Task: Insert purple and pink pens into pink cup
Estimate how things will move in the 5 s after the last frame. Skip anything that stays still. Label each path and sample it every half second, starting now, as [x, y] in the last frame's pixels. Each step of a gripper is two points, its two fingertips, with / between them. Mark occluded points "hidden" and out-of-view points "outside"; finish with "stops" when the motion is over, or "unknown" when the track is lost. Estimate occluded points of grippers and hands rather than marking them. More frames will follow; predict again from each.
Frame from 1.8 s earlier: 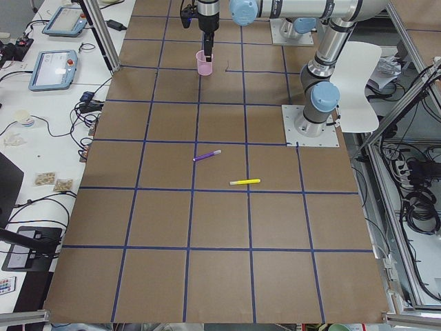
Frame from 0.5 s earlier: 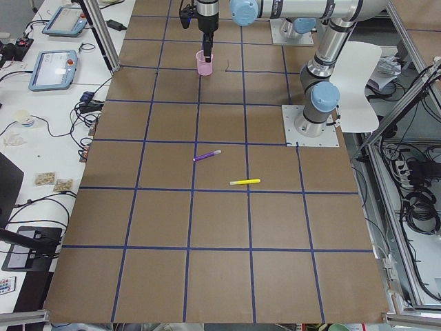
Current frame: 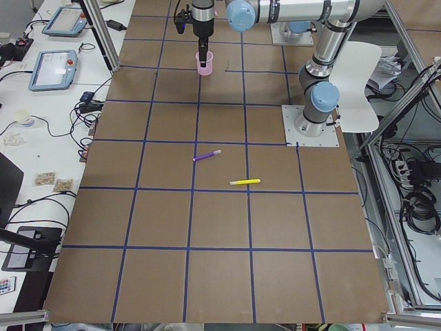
pink pen: hidden hidden hidden [214, 9] [214, 9] [214, 9] [214, 9] [215, 9] [214, 6] [210, 6] [203, 9]
robot's left gripper: [204, 67]/[205, 53] [199, 86]/[197, 71] [197, 117]/[192, 102] [203, 146]/[196, 130] [202, 163]/[193, 148] [200, 168]/[191, 154] [200, 167]/[191, 153] [200, 166]/[192, 154] [200, 165]/[193, 154] [199, 161]/[197, 157] [196, 158]/[194, 155]
robot's right gripper: outside outside outside outside [218, 1]/[206, 2] [219, 7]/[208, 8] [218, 9]/[209, 10] [216, 9]/[211, 10] [214, 6]/[211, 6] outside [200, 6]/[198, 5]

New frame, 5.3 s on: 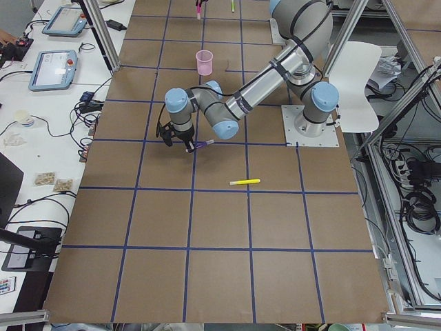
purple pen: [200, 146] [195, 141] [194, 141] [194, 141] [194, 141] [193, 139] [191, 138] [188, 133] [180, 112] [178, 87] [182, 68]
pink pen: [198, 11] [199, 22] [201, 32] [204, 41] [206, 51] [206, 54] [205, 56] [205, 57] hidden hidden [205, 59]
robot's left gripper: [191, 151]/[189, 149] [186, 147]/[184, 144] [185, 146]/[184, 143] [185, 146]/[183, 143] [185, 146]/[184, 144] [186, 146]/[184, 144] [184, 145]/[183, 143] [179, 141]/[178, 138] [169, 119]/[168, 117] [166, 92]/[166, 89] [172, 64]/[171, 62]
robot's right gripper: [199, 9]/[197, 9] [200, 19]/[198, 19] [205, 27]/[202, 27] [208, 31]/[205, 31] [209, 39]/[206, 38] [208, 43]/[205, 43] [205, 44]/[202, 44] [208, 44]/[200, 43] [203, 26]/[193, 22] [204, 0]/outside outside

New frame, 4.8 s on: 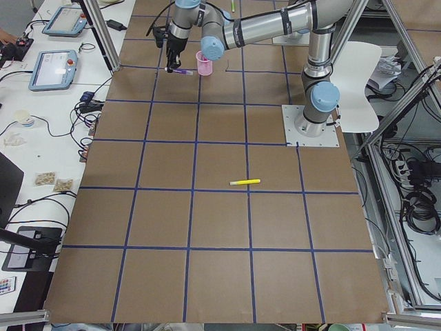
purple pen: [179, 71] [184, 63] [190, 56] [195, 48] [197, 50] [199, 52] [200, 53] [201, 56] [203, 62] stops
robot's left gripper: [169, 75]/[168, 72] [178, 58]/[177, 56] [185, 52]/[183, 49] [187, 49]/[186, 47] [188, 51]/[187, 49] [191, 53]/[190, 51] [194, 54]/[193, 52] [196, 56]/[193, 50] [195, 55]/[191, 44] [187, 69]/[184, 59] [185, 76]/[183, 65]

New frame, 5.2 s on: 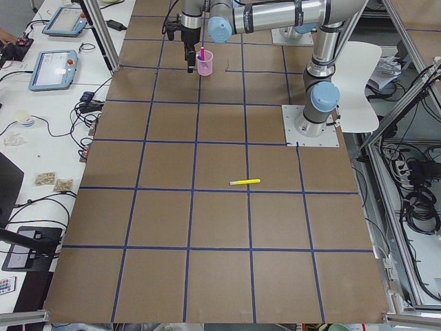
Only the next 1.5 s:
robot's left gripper: [189, 74]/[187, 63] [202, 65]/[199, 52] [211, 59]/[209, 46] [215, 64]/[215, 51]

